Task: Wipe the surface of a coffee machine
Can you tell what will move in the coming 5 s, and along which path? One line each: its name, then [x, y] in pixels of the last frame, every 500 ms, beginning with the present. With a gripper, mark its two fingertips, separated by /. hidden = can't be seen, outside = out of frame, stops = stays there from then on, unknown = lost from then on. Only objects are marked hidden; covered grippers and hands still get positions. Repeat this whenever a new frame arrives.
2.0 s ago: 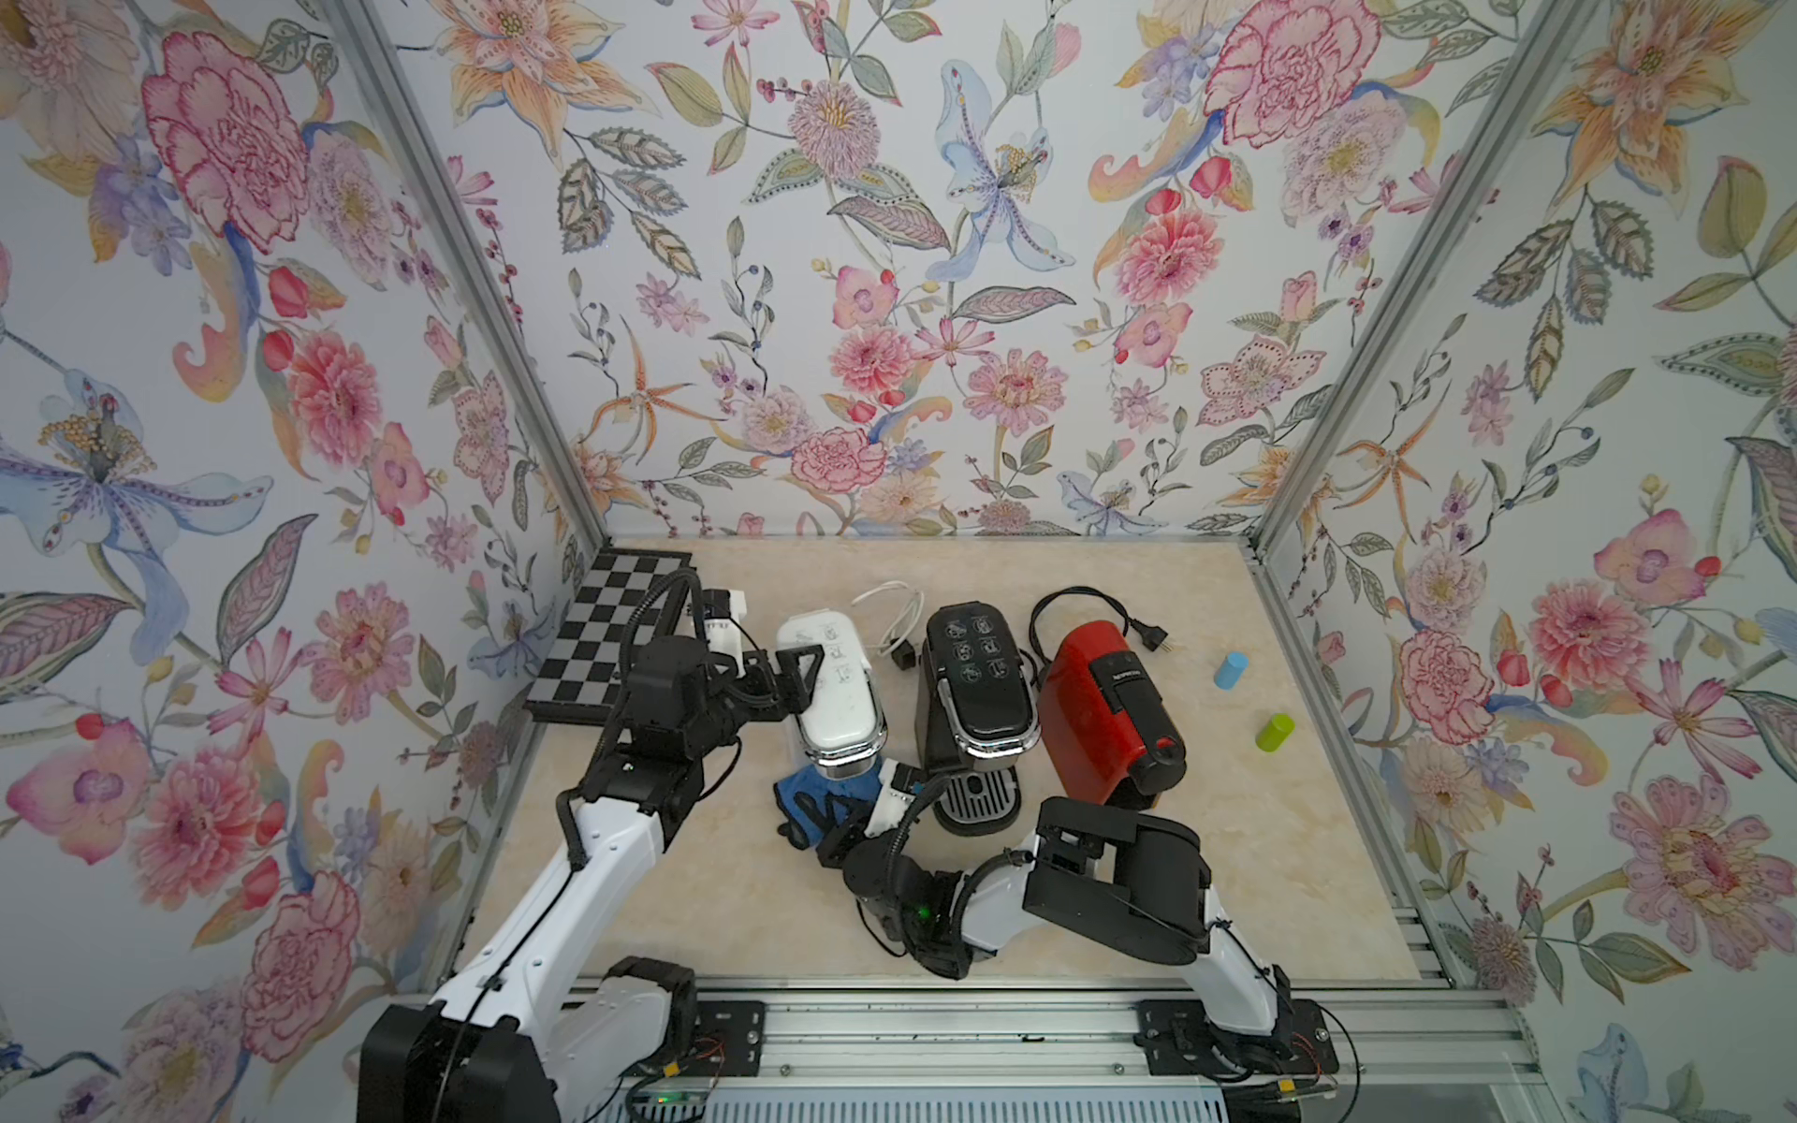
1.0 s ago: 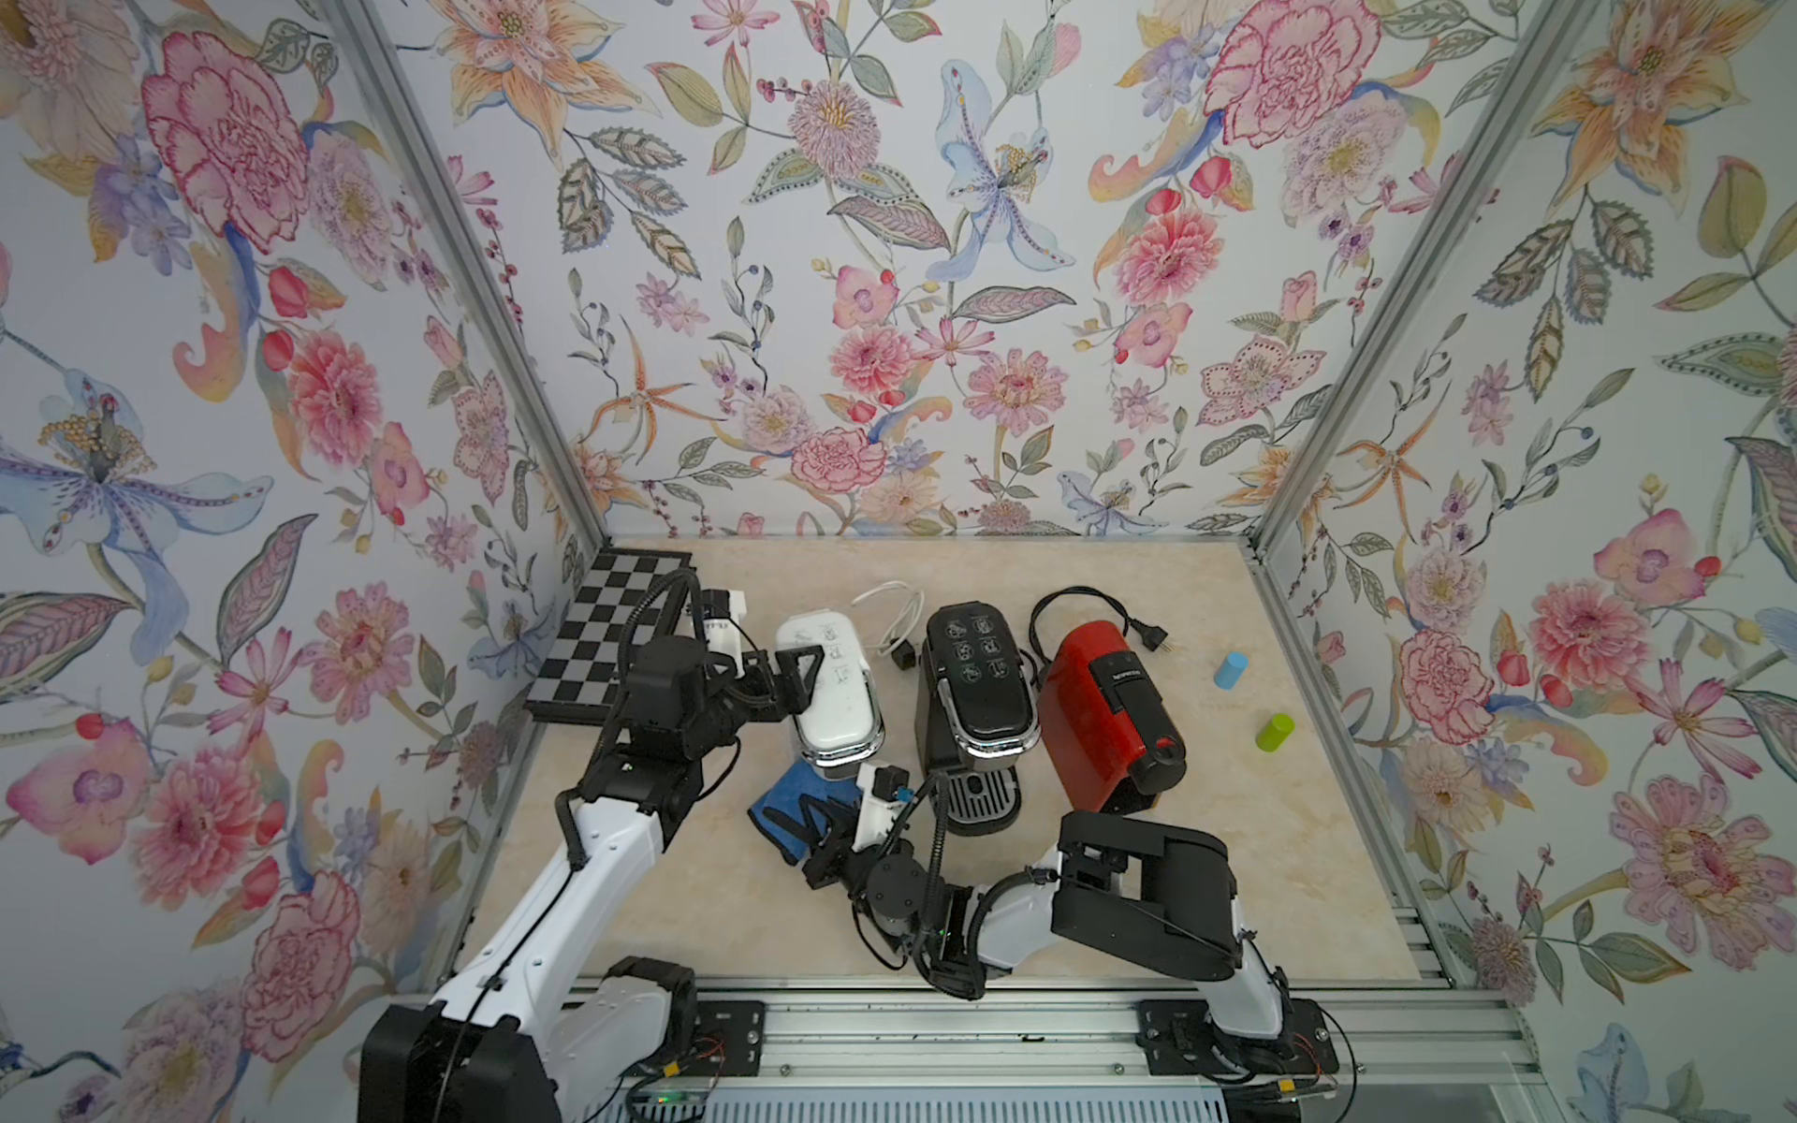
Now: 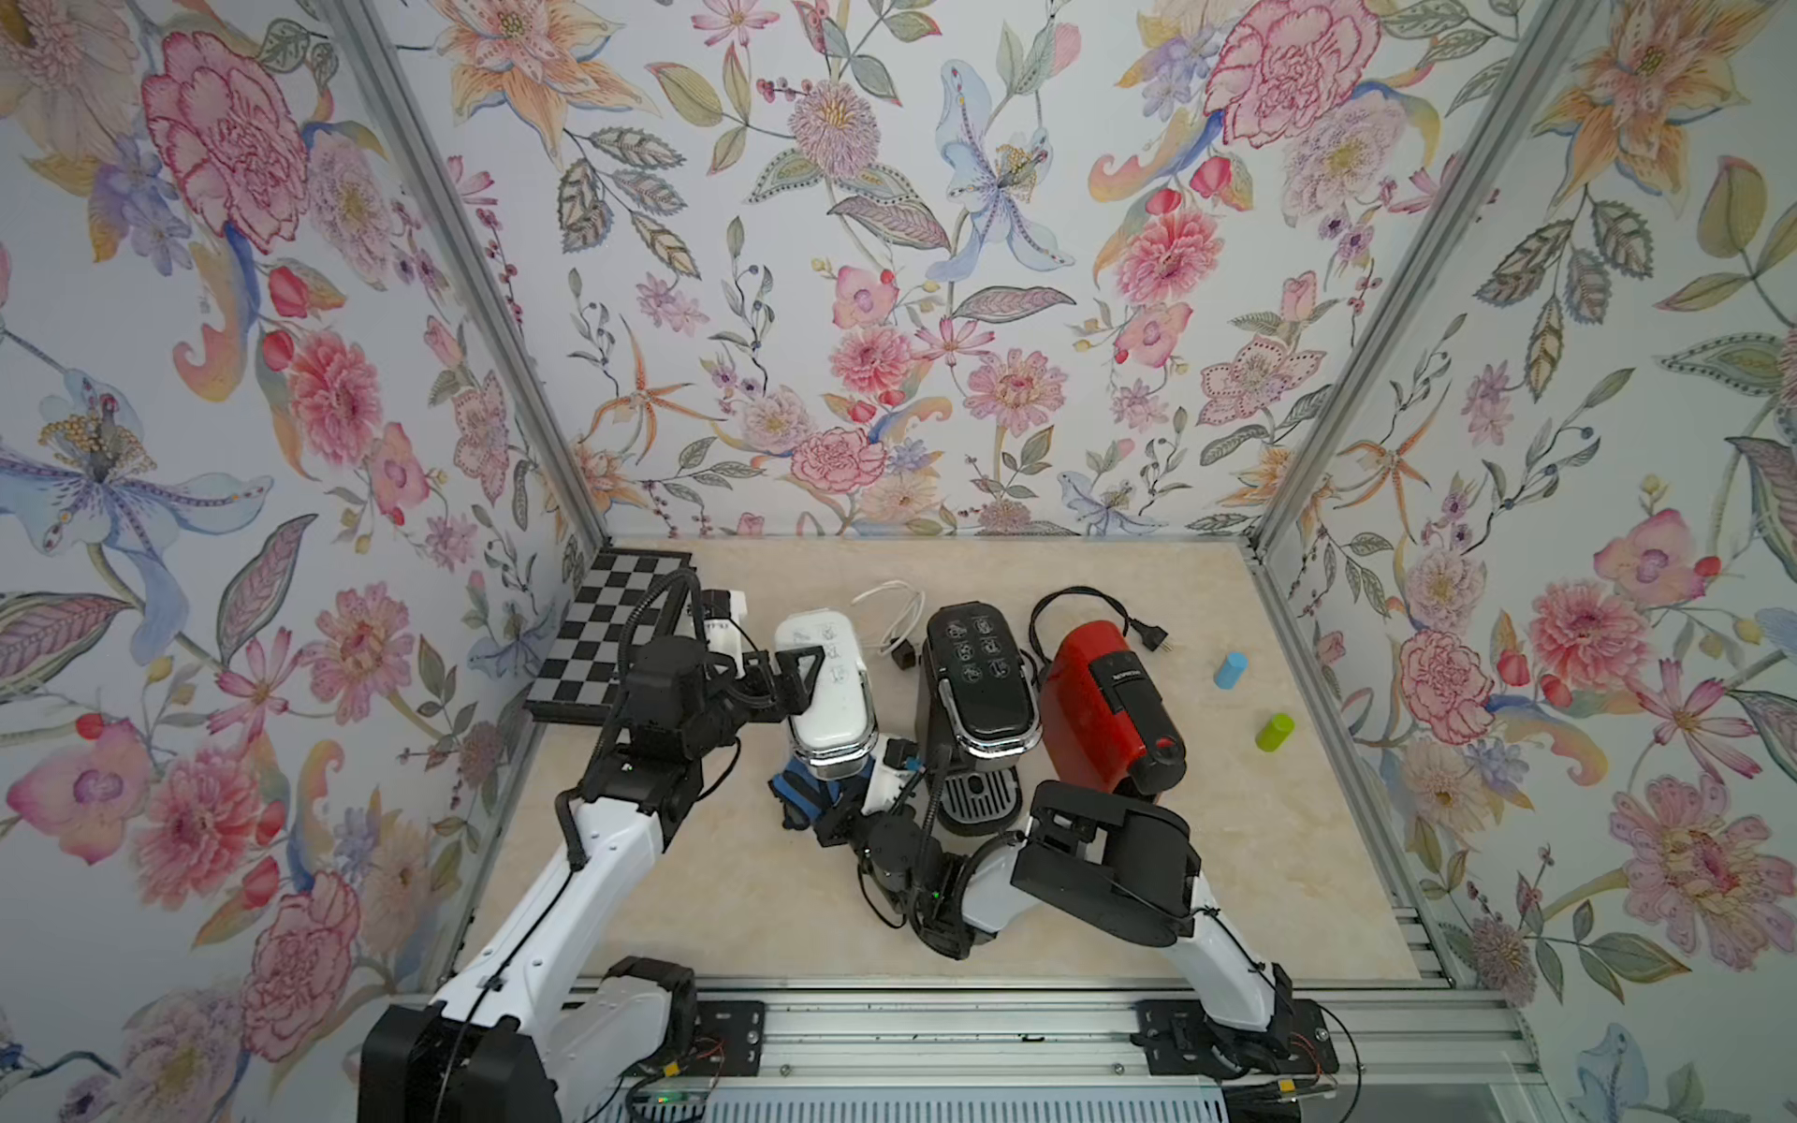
blue cloth: [820, 792] [810, 794] [830, 785] [844, 776] [823, 809] [808, 817] [823, 817] [832, 822] stops
right gripper: [812, 789]/[840, 778] [804, 786]/[832, 775] [816, 783]/[841, 771] [832, 784]/[854, 769] [820, 803]/[842, 795] [806, 810]/[832, 805] [819, 828]/[843, 819] [827, 846]/[849, 834] stops

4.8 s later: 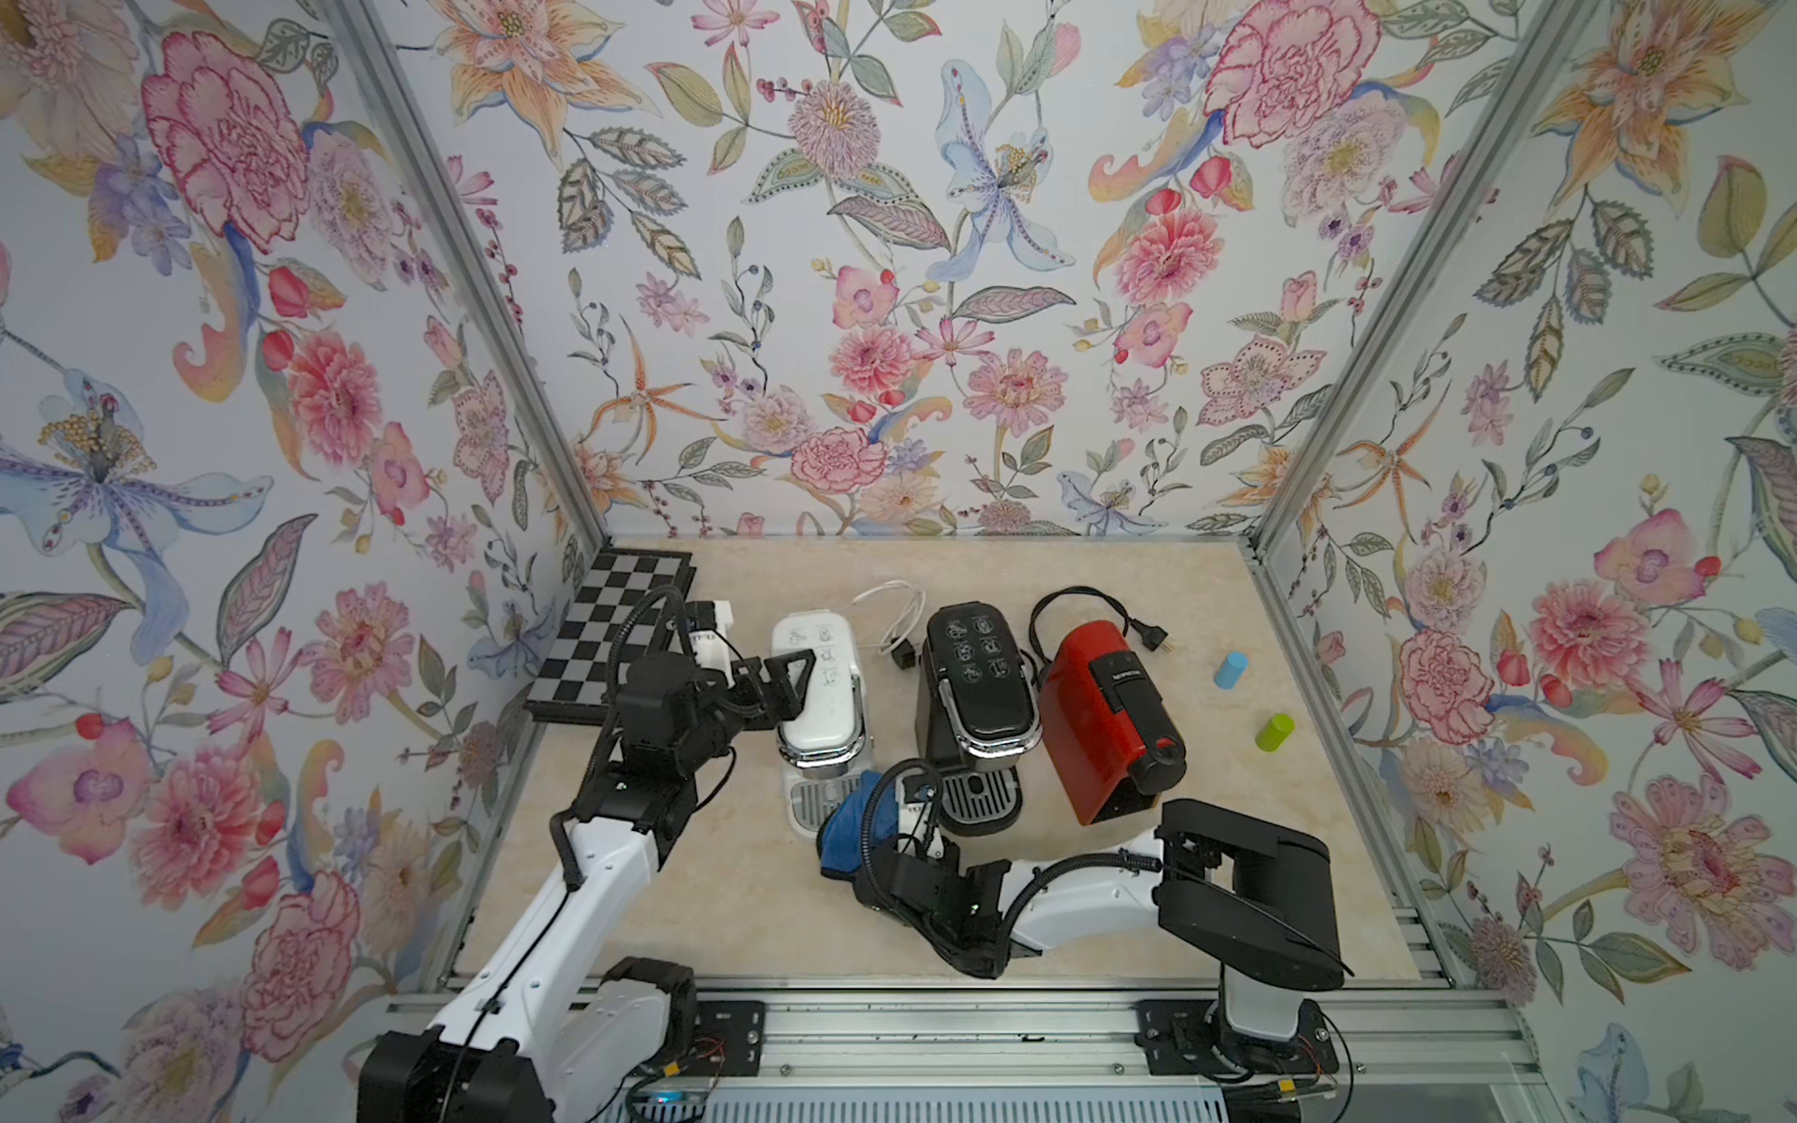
blue cloth: [859, 828] [797, 834] [848, 820] [876, 817] [896, 832] [917, 858] [929, 868] stops
left gripper: [814, 651]/[775, 657] [809, 649]/[769, 654] [812, 651]/[772, 657] [812, 651]/[772, 657] [799, 635]/[759, 645] [791, 634]/[751, 645] [789, 637]/[750, 649] [783, 632]/[745, 644] [763, 607]/[727, 624] [730, 580]/[696, 601] [689, 605]/[654, 615]
right gripper: [851, 853]/[870, 839] [792, 853]/[814, 842] [840, 851]/[862, 837] [868, 845]/[887, 831] [892, 862]/[909, 844] [917, 877]/[926, 855] [933, 881]/[938, 855] [932, 872]/[935, 847] [900, 811]/[908, 795] [912, 723]/[933, 710] [1064, 704]/[1080, 679]

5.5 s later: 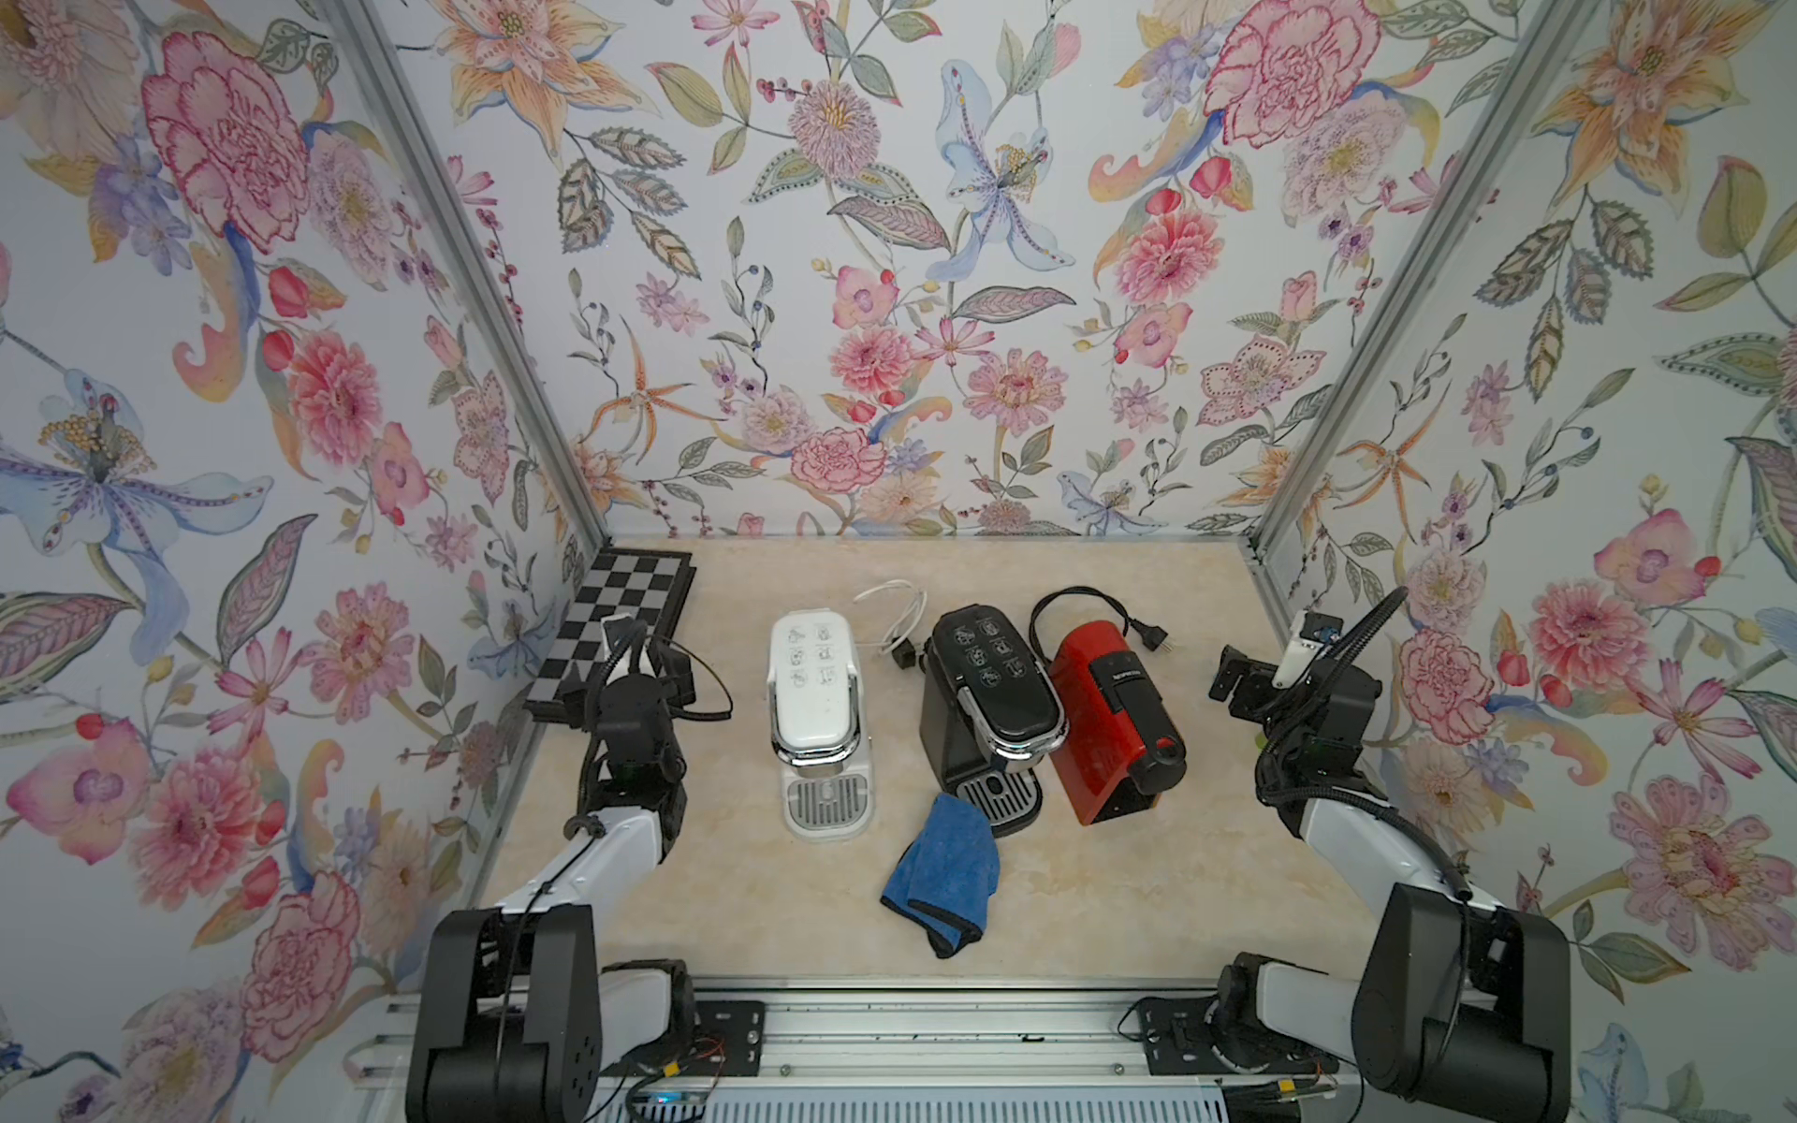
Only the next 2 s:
left gripper: [649, 629]/[612, 629] [668, 660]/[613, 665] [688, 691]/[615, 702] [693, 679]/[615, 690] [699, 677]/[621, 685]
right gripper: [1216, 685]/[1227, 649] [1189, 703]/[1198, 671] [1162, 722]/[1168, 693] stops

